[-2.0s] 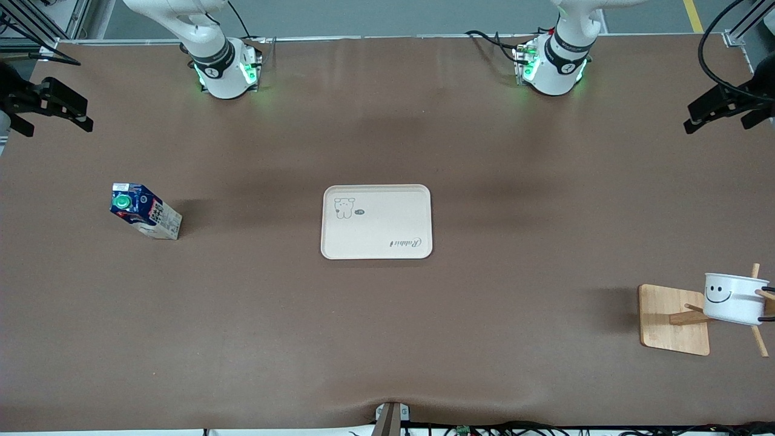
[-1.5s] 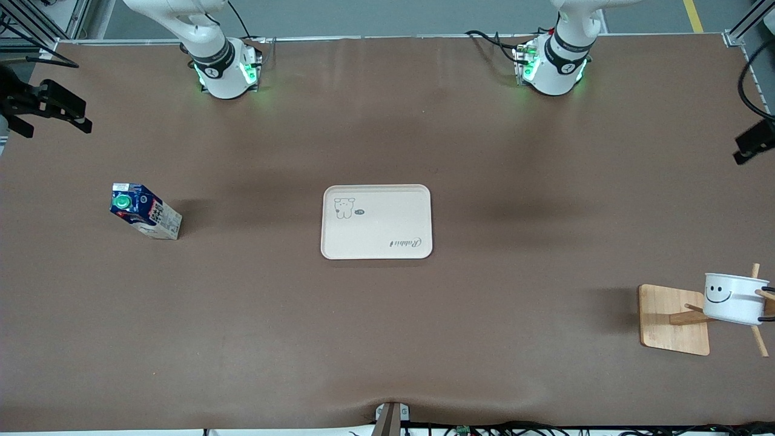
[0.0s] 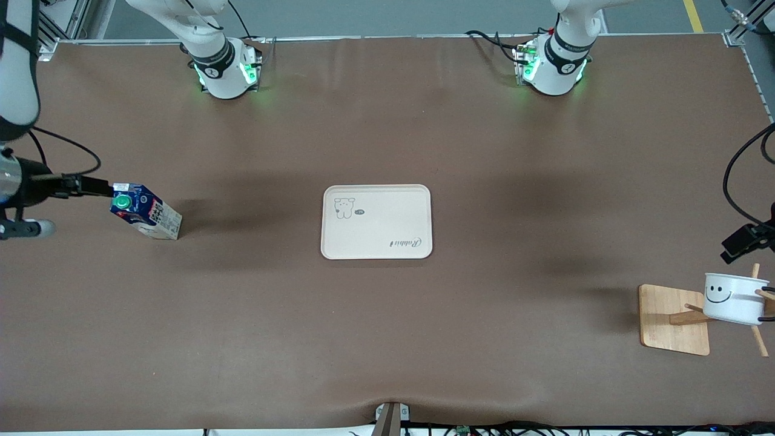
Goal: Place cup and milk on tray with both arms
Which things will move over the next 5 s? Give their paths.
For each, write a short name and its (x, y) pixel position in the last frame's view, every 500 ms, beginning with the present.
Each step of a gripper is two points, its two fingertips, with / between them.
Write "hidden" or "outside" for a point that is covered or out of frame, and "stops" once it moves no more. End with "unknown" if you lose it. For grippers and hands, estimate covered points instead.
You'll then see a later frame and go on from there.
blue and white milk carton: (147, 211) (147, 211) (147, 211) (147, 211) (147, 210) (156, 205) (216, 207) (277, 208) (329, 203) (341, 206) (340, 207)
white smiley cup: (736, 298) (736, 298) (736, 298) (736, 298) (736, 298) (736, 298) (739, 298) (741, 298) (736, 308) (727, 312) (656, 292)
robot's left gripper: (729, 259)/(773, 249) (712, 279)/(746, 271) (711, 282)/(739, 275) (705, 283)/(728, 278) (706, 283)/(723, 279) (709, 282)/(720, 280) (712, 282)/(716, 281) (712, 283)/(716, 282) (710, 287)/(714, 287) (697, 290)/(701, 290) (654, 277)/(658, 277)
robot's right gripper: (67, 192)/(109, 191) (89, 210)/(126, 211) (109, 205)/(142, 207) (110, 200)/(143, 202) (116, 196)/(140, 198) (125, 192)/(152, 192) (188, 196)/(213, 195) (257, 191)/(282, 195) (315, 188)/(340, 192) (329, 193)/(353, 195) (325, 197)/(350, 199)

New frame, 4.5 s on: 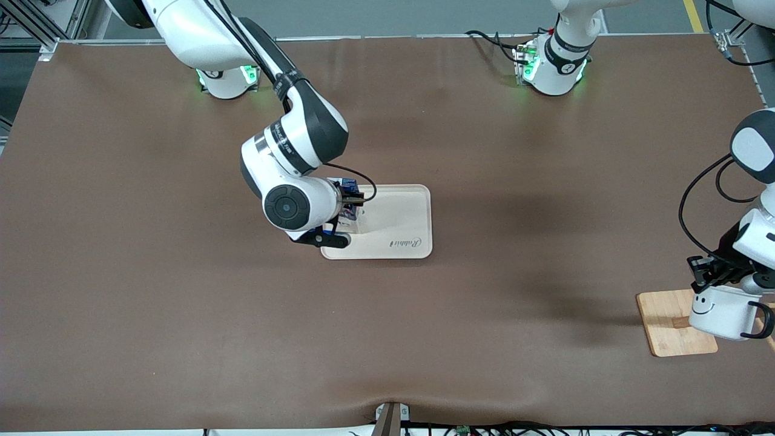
white smiley cup: (727, 312) (656, 292) (585, 270) (509, 242) (456, 230) (434, 225) (420, 221) (407, 216) stops
robot's left gripper: (697, 290)/(701, 290) (654, 277)/(658, 277) (564, 247)/(568, 247) (479, 219)/(482, 218) (432, 222)/(434, 220) (398, 232)/(399, 229) (390, 241)/(390, 238) (396, 234)/(396, 231) (393, 225)/(394, 221) (390, 240)/(395, 213) (416, 257)/(424, 221)
robot's right gripper: (329, 193)/(353, 195) (325, 197)/(350, 199) (313, 199)/(350, 201) (256, 194)/(298, 200) (178, 172)/(224, 182) (107, 157)/(155, 163) (29, 143)/(80, 144) (28, 132)/(80, 132) (28, 134)/(81, 132) stops

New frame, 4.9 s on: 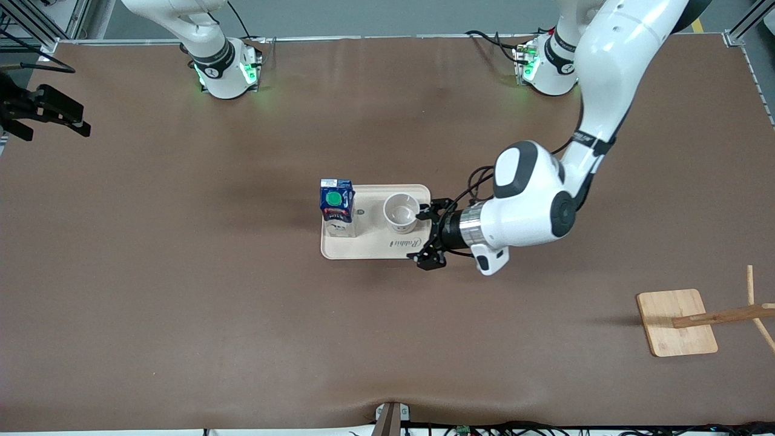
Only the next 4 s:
robot's left gripper: (410, 255)/(418, 219) (478, 270)/(487, 232) (534, 262)/(550, 226) (608, 251)/(632, 220) (657, 221)/(692, 198) (676, 167)/(725, 155) (680, 142)/(731, 132) (673, 137)/(725, 129) (675, 138)/(727, 129)

